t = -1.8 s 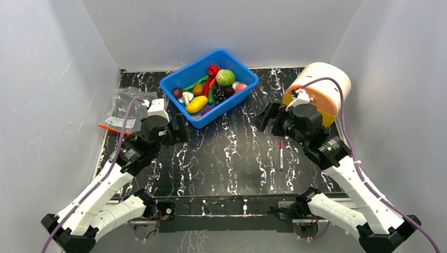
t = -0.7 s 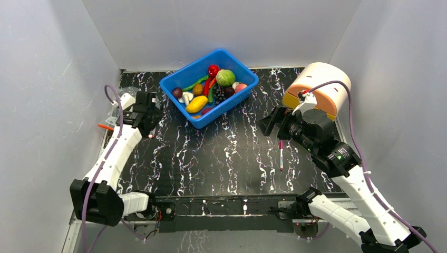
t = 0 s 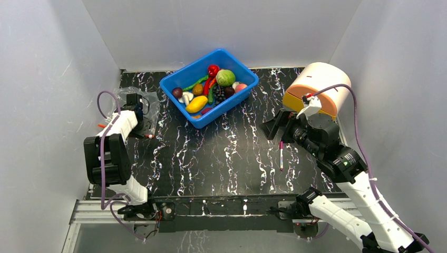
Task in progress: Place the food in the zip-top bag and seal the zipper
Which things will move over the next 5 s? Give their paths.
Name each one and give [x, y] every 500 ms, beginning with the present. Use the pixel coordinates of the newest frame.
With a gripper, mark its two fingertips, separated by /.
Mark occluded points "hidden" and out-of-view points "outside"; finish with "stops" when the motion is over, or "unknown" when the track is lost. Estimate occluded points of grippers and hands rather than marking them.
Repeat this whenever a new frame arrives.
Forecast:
clear zip-top bag with orange zipper: [130, 112] [131, 112] [133, 113] [136, 114] [137, 116] [148, 118] [167, 122] [181, 125] [187, 128] [191, 130] [191, 131]
robot's left gripper: [145, 137]/[148, 130] [143, 141]/[146, 134] [144, 140]/[145, 139] [144, 141]/[144, 141] [137, 139]/[137, 139] [145, 126]/[145, 126] [165, 129]/[165, 129] [182, 133]/[182, 133] [194, 142]/[194, 142] stops
robot's right gripper: [261, 125]/[279, 125] [261, 125]/[280, 125] [262, 125]/[280, 126] [262, 126]/[280, 127] [261, 126]/[279, 128] [259, 123]/[277, 125] [248, 123]/[264, 126] [236, 117]/[245, 121] [210, 118]/[217, 121] [194, 108]/[200, 110] [194, 108]/[196, 108]

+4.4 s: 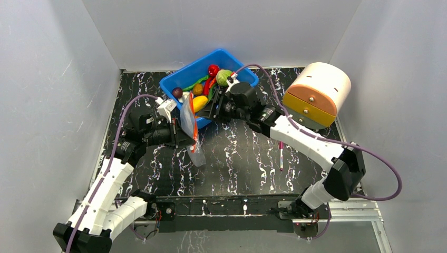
clear zip-top bag with orange zipper: [191, 130] [191, 131] [191, 132] [191, 132] [191, 133] [193, 139] [202, 139] [208, 134] [209, 142] [212, 144] [217, 145]
robot's left gripper: [195, 142]/[195, 142] [196, 143]/[196, 143] [195, 144]/[195, 144] [195, 145]/[195, 145] [195, 145]/[195, 145] [195, 145]/[195, 145] [195, 145]/[195, 145] [190, 140]/[199, 142] [193, 127]/[202, 126] [198, 124]/[201, 123] [198, 126]/[198, 126]
robot's right gripper: [199, 114]/[204, 116] [192, 106]/[196, 107] [192, 102]/[195, 103] [197, 99]/[201, 99] [195, 101]/[198, 102] [196, 110]/[198, 111] [198, 122]/[198, 122] [202, 113]/[202, 113] [206, 119]/[206, 119] [202, 124]/[202, 124] [214, 123]/[214, 123]

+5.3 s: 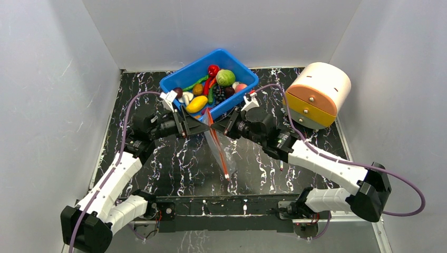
clear zip-top bag with orange zipper: [219, 145] [213, 145] [215, 145] [216, 145] [213, 147] [213, 147] [215, 145] [216, 145] [215, 145] [233, 134] [235, 129]
robot's left gripper: [204, 131]/[209, 128] [204, 135]/[210, 133] [203, 138]/[210, 136] [205, 137]/[211, 135] [206, 136]/[206, 136] [206, 133]/[206, 133] [207, 132]/[207, 132] [206, 133]/[206, 133] [205, 128]/[205, 128] [210, 124]/[212, 124] [214, 130]/[222, 130]
robot's right gripper: [212, 126]/[212, 126] [209, 123]/[209, 123] [209, 124]/[209, 124] [209, 124]/[209, 124] [213, 126]/[213, 126] [217, 131]/[222, 133] [212, 136]/[219, 137] [213, 137]/[219, 138] [233, 125]/[233, 125] [248, 118]/[248, 118] [231, 117]/[231, 117]

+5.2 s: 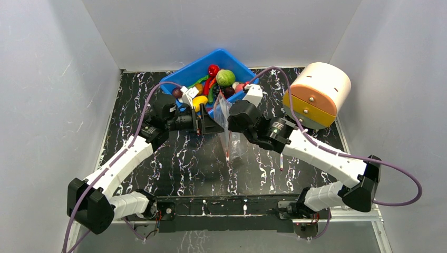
clear zip-top bag with orange zipper: [230, 129] [226, 129] [229, 132] [247, 133] [253, 133] stops
robot's left gripper: [215, 130]/[223, 131] [211, 126]/[212, 126] [209, 128]/[209, 128] [209, 121]/[224, 120] [199, 101]/[214, 100] [203, 83]/[218, 83] [211, 79]/[225, 79] [216, 77]/[230, 77] [220, 74]/[230, 74] [222, 76]/[228, 76] [219, 74]/[225, 74]
robot's right gripper: [229, 118]/[229, 118] [232, 117]/[232, 117] [252, 121]/[252, 121] [255, 124]/[255, 124] [260, 116]/[260, 116] [252, 123]/[252, 123] [249, 122]/[249, 122] [250, 120]/[250, 120] [250, 119]/[250, 119] [251, 118]/[251, 118] [253, 122]/[253, 122]

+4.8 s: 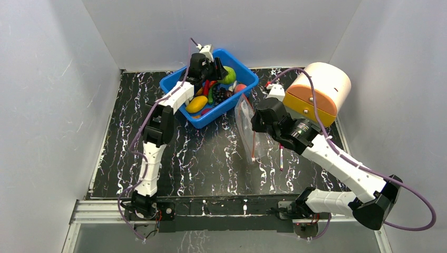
clear zip-top bag with orange zipper: [251, 129] [250, 133] [247, 135] [243, 132] [238, 134] [232, 136] [227, 138] [228, 137] [227, 138] [226, 140] [223, 139]
green toy cabbage: [226, 75] [221, 78] [218, 89] [222, 109] [219, 120] [214, 120] [210, 122] [211, 123] [210, 125] [209, 126] [215, 135]
robot's left gripper: [221, 73]/[228, 73] [214, 75]/[221, 75] [210, 86]/[217, 86] [217, 109]/[219, 109] [211, 117]/[216, 116] [207, 116]/[213, 115] [203, 117]/[211, 117] [205, 119]/[213, 118] [204, 120]/[212, 118] [203, 122]/[211, 121] [207, 122]/[220, 118]
robot's right gripper: [253, 120]/[253, 120] [251, 124]/[251, 124] [244, 124]/[244, 124] [237, 121]/[237, 121] [235, 116]/[235, 116] [225, 119]/[225, 119] [221, 119]/[221, 119] [222, 119]/[222, 119] [221, 120]/[221, 120] [218, 118]/[218, 118] [221, 116]/[221, 116]

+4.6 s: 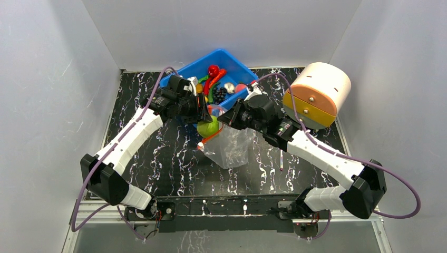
clear zip-top bag with orange zipper: [226, 140] [222, 139] [219, 138] [222, 137] [229, 137] [242, 135] [249, 134] stops
green toy cabbage: [209, 126] [215, 137] [222, 147] [224, 148] [228, 150] [245, 147] [256, 145] stops
robot's left gripper: [203, 122]/[211, 121] [207, 122]/[221, 118] [199, 124]/[212, 123] [205, 134]/[214, 133] [218, 125]/[218, 125] [221, 120]/[221, 120] [216, 120]/[225, 119] [206, 98]/[220, 98] [191, 94]/[205, 94] [191, 101]/[205, 102] [194, 99]/[206, 100]
robot's right gripper: [218, 118]/[218, 118] [221, 116]/[221, 116] [228, 117]/[228, 117] [230, 117]/[230, 117] [242, 120]/[242, 120] [257, 116]/[257, 116] [255, 118]/[255, 118] [256, 119]/[256, 119] [252, 120]/[252, 120] stops

